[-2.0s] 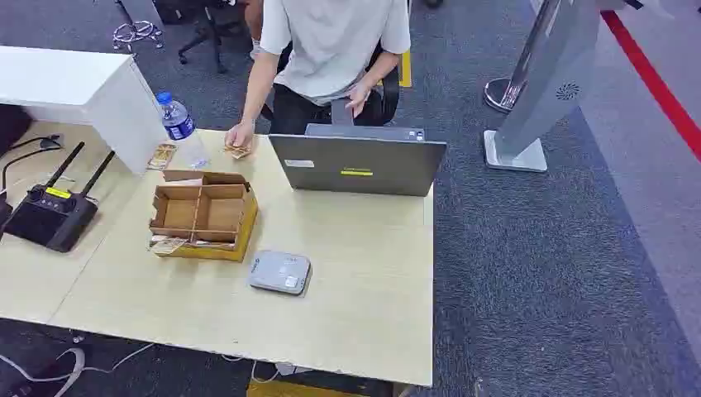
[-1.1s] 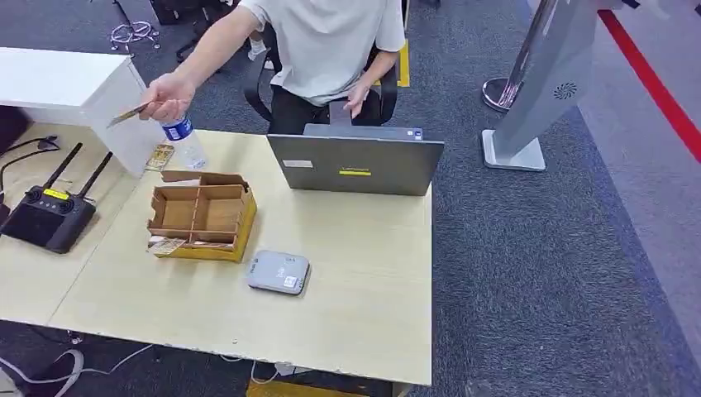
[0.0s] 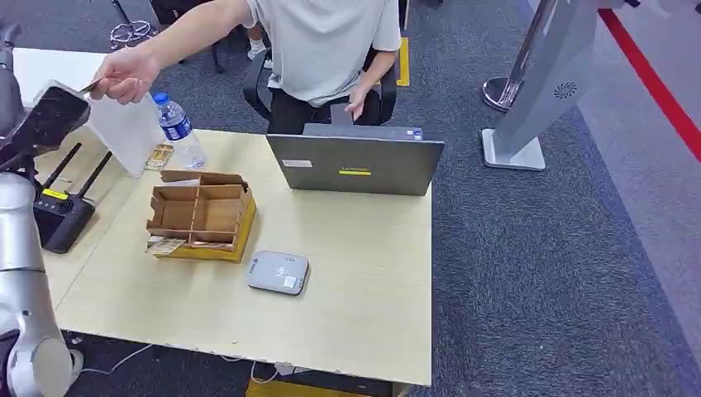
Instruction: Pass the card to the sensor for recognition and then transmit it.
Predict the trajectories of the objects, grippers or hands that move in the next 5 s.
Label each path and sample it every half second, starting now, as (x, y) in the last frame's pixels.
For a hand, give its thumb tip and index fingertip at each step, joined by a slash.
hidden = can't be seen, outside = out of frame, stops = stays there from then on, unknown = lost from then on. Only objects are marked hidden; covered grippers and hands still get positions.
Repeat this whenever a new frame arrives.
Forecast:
gold patterned card: (84, 91) (96, 53) (113, 48) (202, 136) (248, 257) (260, 268) (267, 259) (210, 133) (149, 55) (200, 69) (234, 140)
robot hand: (35, 107)/(15, 27) (88, 54)/(83, 39) (106, 50)/(103, 36) (191, 143)/(194, 127) (241, 259)/(248, 247) (258, 269)/(266, 257) (267, 259)/(275, 247) (203, 136)/(204, 123) (148, 58)/(147, 43) (161, 78)/(133, 7) (188, 209)/(181, 149)
human hand on the left: (94, 81)/(93, 95) (96, 48)/(101, 59) (240, 115)/(225, 121) (261, 145)/(253, 152) (261, 146)/(253, 154) (261, 146)/(253, 154) (261, 146)/(253, 154) (246, 145)/(242, 154) (170, 58)/(177, 95) (191, 66)/(188, 84) (232, 135)/(220, 140)

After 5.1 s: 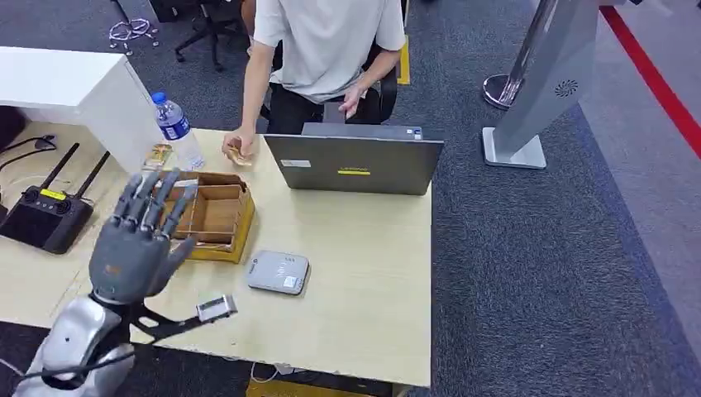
gold patterned card: (239, 156) (245, 161) (247, 160) (250, 158) (253, 157) (266, 152) stops
gold patterned card: (212, 243) (212, 243) (212, 243) (212, 243) (212, 243) (212, 243) (212, 243) (212, 243) (212, 243) (212, 242) (212, 227)
robot hand: (193, 240)/(194, 186) (165, 299)/(171, 239) (176, 275)/(178, 216) (187, 260)/(188, 200) (200, 257)/(203, 196) (210, 250)/(211, 192) (215, 253)/(217, 195) (214, 257)/(217, 200) (215, 246)/(216, 224) (215, 245)/(216, 230) (210, 231)/(211, 218)
human hand on the left: (240, 150)/(227, 154) (241, 152)/(228, 156) (242, 152)/(229, 154) (244, 151)/(230, 154) (246, 151)/(234, 155) (248, 149)/(243, 160) stops

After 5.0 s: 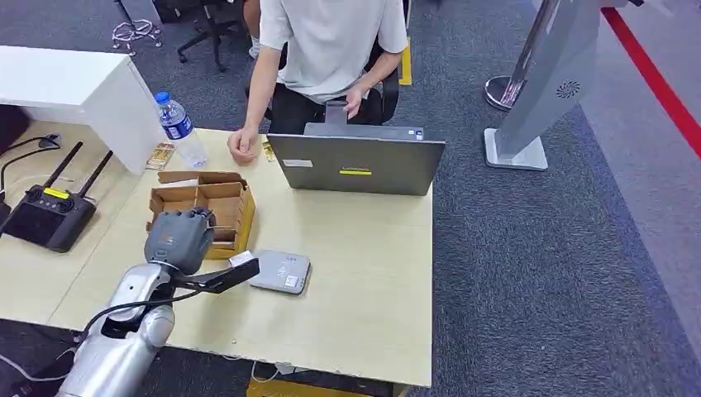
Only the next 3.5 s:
gold patterned card: (212, 227) (197, 189) (180, 141) (162, 94) (228, 139) (243, 143) (247, 142) (251, 140)
robot hand: (210, 231)/(211, 218) (189, 194)/(192, 180) (173, 145)/(169, 132) (156, 97)/(146, 83) (146, 124)/(119, 58) outside outside outside
human hand on the left: (246, 149)/(242, 158) (263, 141)/(238, 150) (208, 114)/(197, 125) (152, 87)/(156, 100) (221, 136)/(222, 152) (233, 137)/(235, 160) (235, 136)/(239, 159) (240, 135)/(243, 158)

